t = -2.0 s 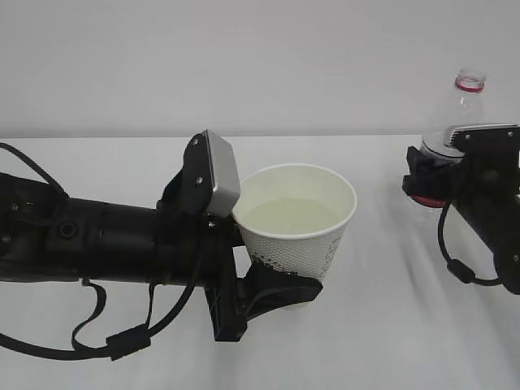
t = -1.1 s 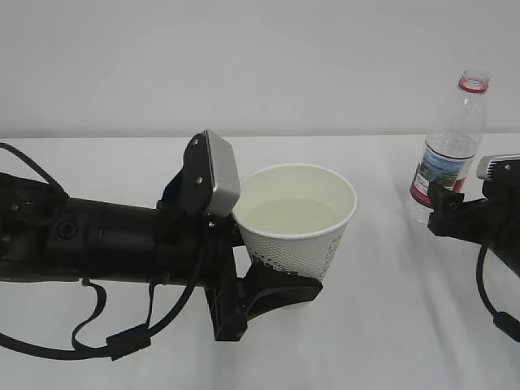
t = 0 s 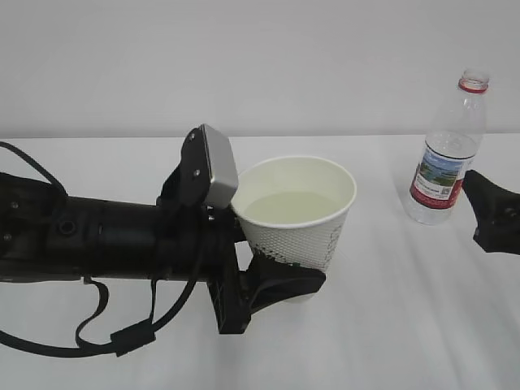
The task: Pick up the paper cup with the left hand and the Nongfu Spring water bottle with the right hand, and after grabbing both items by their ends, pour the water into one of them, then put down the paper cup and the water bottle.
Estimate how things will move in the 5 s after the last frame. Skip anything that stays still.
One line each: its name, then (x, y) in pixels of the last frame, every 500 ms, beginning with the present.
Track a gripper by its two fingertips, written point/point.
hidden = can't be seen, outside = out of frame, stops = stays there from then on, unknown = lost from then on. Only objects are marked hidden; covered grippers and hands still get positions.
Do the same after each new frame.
white paper cup: (293, 223) (280, 188) (253, 153) (211, 126) (169, 110) (134, 103) (99, 103) (90, 130) (82, 140) (79, 149) (77, 160)
robot's left gripper: (297, 231)/(314, 272) (286, 201)/(309, 233) (261, 159)/(289, 184) (215, 137)/(244, 155) (170, 123)/(200, 137) (133, 114)/(164, 124) (96, 118)/(129, 123) (90, 149)/(122, 151) (78, 155)/(111, 156) (76, 175)/(109, 174) (70, 185)/(103, 183)

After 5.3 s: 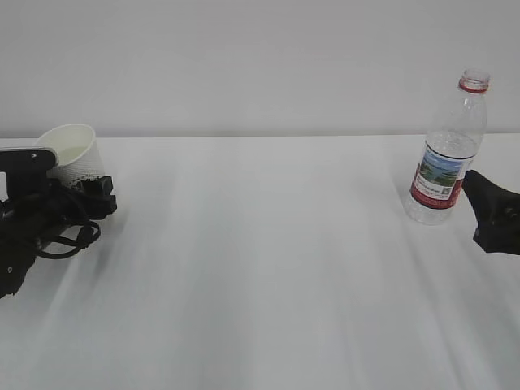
white paper cup: (76, 166) (78, 173) (78, 175) (77, 180) (76, 184) stops
robot's left gripper: (69, 184)/(103, 181) (67, 190)/(109, 187) (63, 192)/(106, 189) (58, 190)/(102, 187) (52, 195)/(97, 192) (54, 203)/(102, 201) (50, 230)/(98, 228) (31, 213)/(84, 209) (10, 148)/(62, 145) outside/(39, 135) outside/(16, 143)
robot's right gripper: (472, 182)/outside (472, 182)/outside (472, 182)/outside (473, 182)/outside (474, 182)/outside (474, 182)/outside (474, 182)/outside (474, 183)/outside (474, 186)/outside (475, 195)/outside (498, 186)/outside

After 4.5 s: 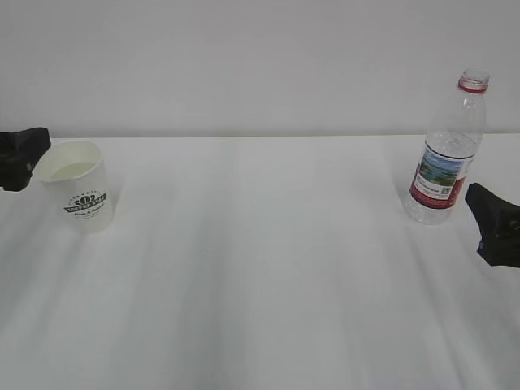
robot's left gripper: outside/(38, 135) outside/(15, 143) outside outside outside stops
robot's right gripper: (475, 195)/outside (499, 186)/outside outside outside outside outside outside outside stops

